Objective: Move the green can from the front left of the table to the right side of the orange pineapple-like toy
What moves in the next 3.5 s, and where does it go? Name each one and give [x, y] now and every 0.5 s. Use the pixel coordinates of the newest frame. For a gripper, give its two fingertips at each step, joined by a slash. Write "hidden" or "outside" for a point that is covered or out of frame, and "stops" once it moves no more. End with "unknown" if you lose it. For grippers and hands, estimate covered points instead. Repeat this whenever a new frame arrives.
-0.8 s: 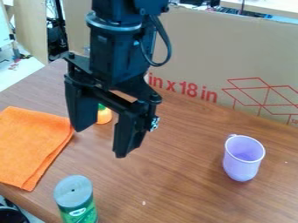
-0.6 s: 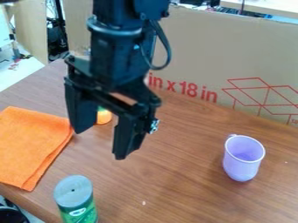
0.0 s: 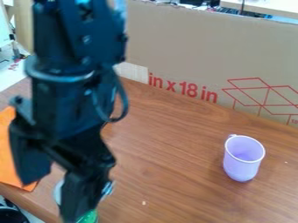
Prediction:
green can: [76, 203] [76, 203] [76, 203] [83, 189] [104, 148] [113, 124] [124, 113] [124, 113]
black robot gripper: [32, 182]/[73, 221] [7, 216]/[43, 221] [12, 221]/[44, 221] [45, 194]/[71, 210] [81, 138]/[103, 155] [94, 114]/[115, 128] [112, 88]/[131, 102] [101, 77]/[122, 93]

